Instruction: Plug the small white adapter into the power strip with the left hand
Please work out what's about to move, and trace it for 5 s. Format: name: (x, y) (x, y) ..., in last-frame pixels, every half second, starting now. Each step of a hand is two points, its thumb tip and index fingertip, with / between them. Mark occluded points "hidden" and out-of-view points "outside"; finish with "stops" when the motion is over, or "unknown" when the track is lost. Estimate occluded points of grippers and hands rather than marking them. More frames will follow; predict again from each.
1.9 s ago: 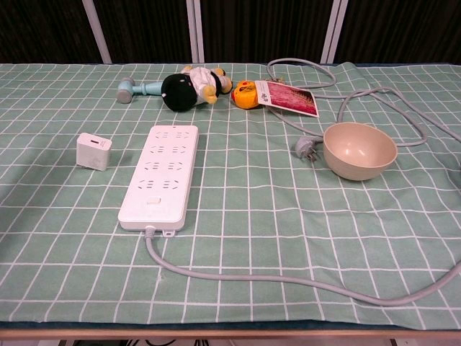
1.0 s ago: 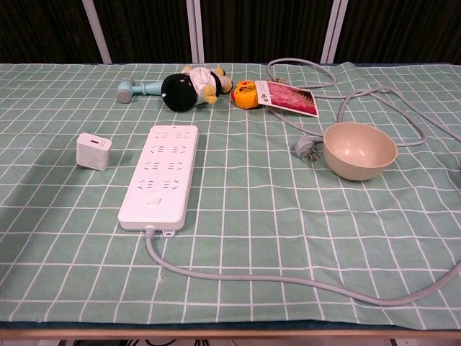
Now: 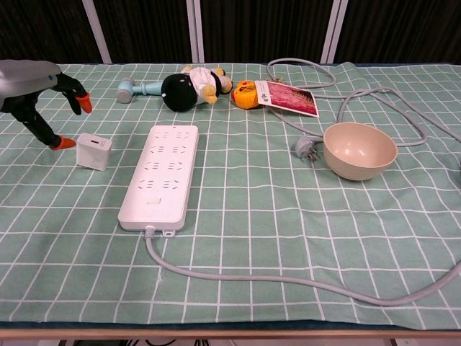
small white adapter: (94, 151) (94, 151) (93, 153) (94, 153) (117, 130) (150, 114) (167, 122) (165, 129) (166, 132) (165, 135) (160, 137)
left robot hand: (73, 143)/(89, 111) (89, 154)/(102, 126) (97, 161)/(107, 139) (101, 157)/(106, 139) (123, 132)/(128, 114) (156, 115)/(160, 98) (173, 122)/(178, 106) (171, 129)/(177, 114) (171, 132)/(177, 117) (171, 135)/(176, 120) (166, 137)/(171, 122)

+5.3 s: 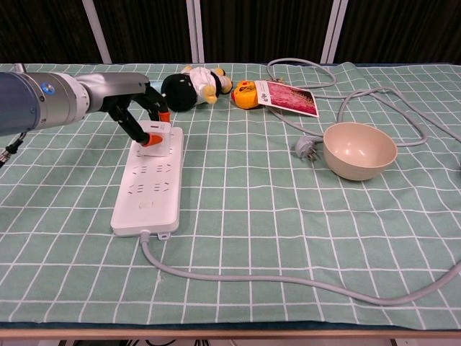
small white adapter: (154, 139) (146, 141) (138, 142) (138, 142) (138, 142) (138, 142) (138, 142) (138, 142) (137, 143) stops
white power strip: (151, 182) (143, 185) (137, 187) stops
left robot hand: (161, 139)/(165, 123) (151, 144)/(156, 126) (139, 151)/(150, 117) (148, 120)/(156, 82) (181, 43)/(162, 34) (187, 80)/(157, 64) (180, 97)/(151, 81) (175, 104)/(147, 88) (173, 109)/(145, 94) (171, 114)/(143, 100) (168, 116)/(139, 102)

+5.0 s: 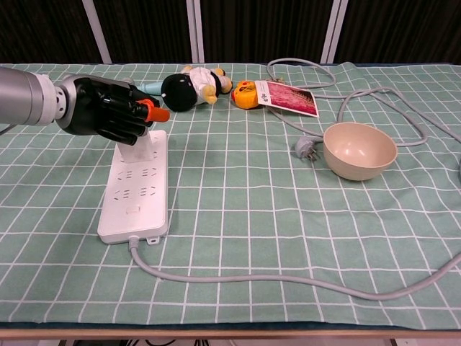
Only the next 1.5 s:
left robot hand: (168, 116)/(139, 102) (169, 115)/(140, 102) (162, 52)/(138, 43) (22, 74)/(41, 2)

